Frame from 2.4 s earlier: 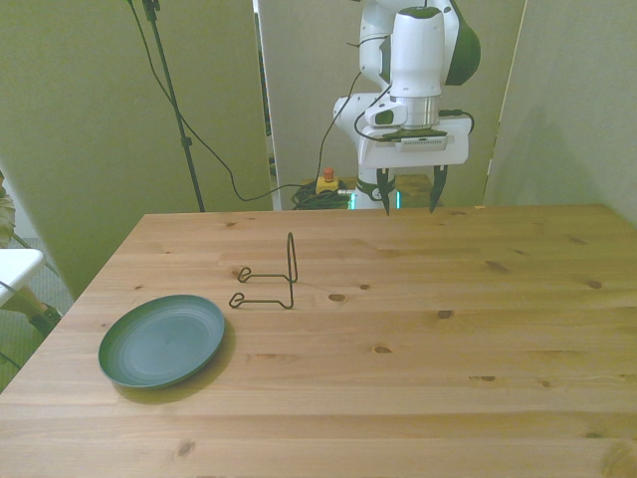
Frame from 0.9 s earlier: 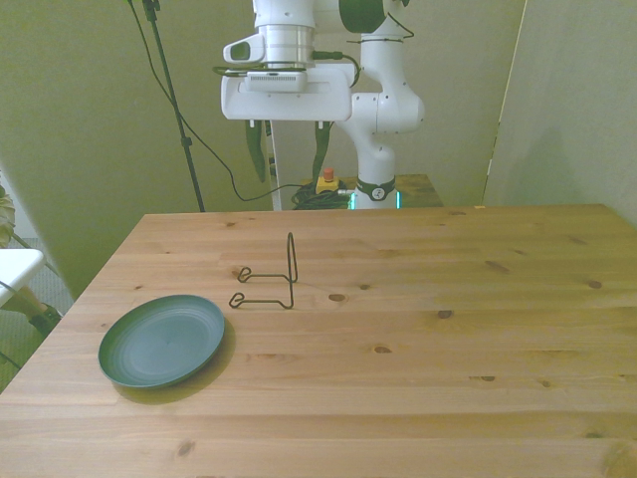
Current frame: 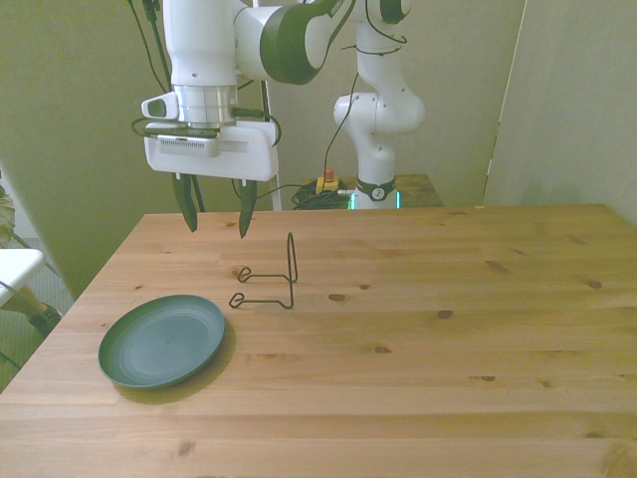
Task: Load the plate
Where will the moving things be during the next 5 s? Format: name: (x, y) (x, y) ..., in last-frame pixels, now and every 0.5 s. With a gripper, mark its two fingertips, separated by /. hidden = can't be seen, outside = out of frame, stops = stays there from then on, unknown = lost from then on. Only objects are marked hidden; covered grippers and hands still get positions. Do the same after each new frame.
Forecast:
green plate: (161, 342) (161, 342) (161, 342) (161, 342) (161, 342) (161, 342) (157, 342) (156, 342) (155, 342) (153, 342) (148, 342)
robot gripper: (193, 232)/(242, 238) (186, 268)/(234, 277) (188, 292)/(236, 305) (199, 306)/(246, 320) (196, 312)/(245, 328) (187, 310)/(235, 328) (176, 306)/(222, 325) (174, 308)/(222, 325) (174, 318)/(219, 332) (173, 329)/(214, 342) (185, 336)/(207, 343)

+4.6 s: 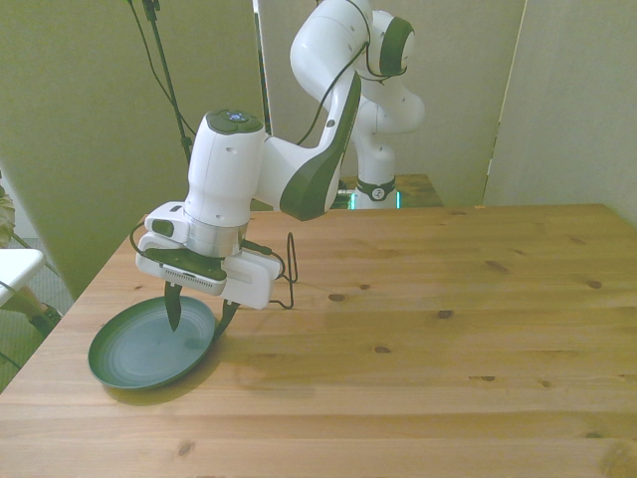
green plate: (152, 343) (146, 342) (144, 333) (147, 318) (164, 275) (201, 253) (237, 231) (240, 221) (252, 226) (254, 228) (264, 231)
robot gripper: (173, 332)/(213, 344) (188, 337)/(206, 343) (193, 336)/(198, 338) (195, 316)/(199, 318) (211, 261)/(215, 263) (242, 229)/(247, 230) (273, 196)/(278, 197) (274, 182)/(278, 182) (276, 181)/(281, 180) stops

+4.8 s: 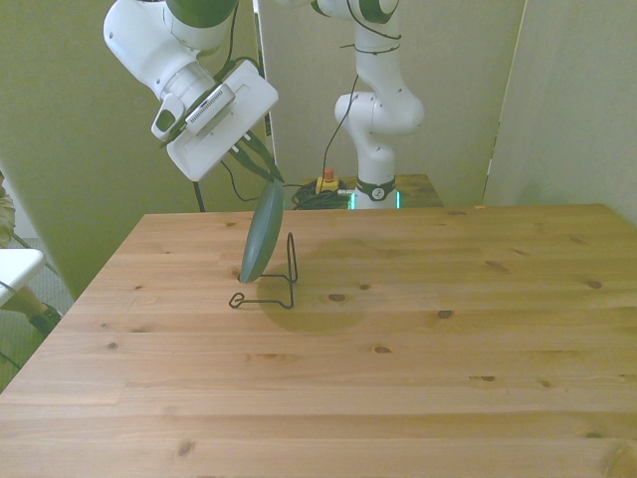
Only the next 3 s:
green plate: (262, 231) (268, 232) (267, 237) (266, 241) (266, 245) (266, 250) (267, 253)
robot gripper: (279, 183)/(284, 182) (280, 182)/(285, 181) (276, 188)/(281, 186) (273, 192)/(278, 190) (273, 198)/(280, 192) (274, 204)/(283, 192) (275, 209)/(286, 192)

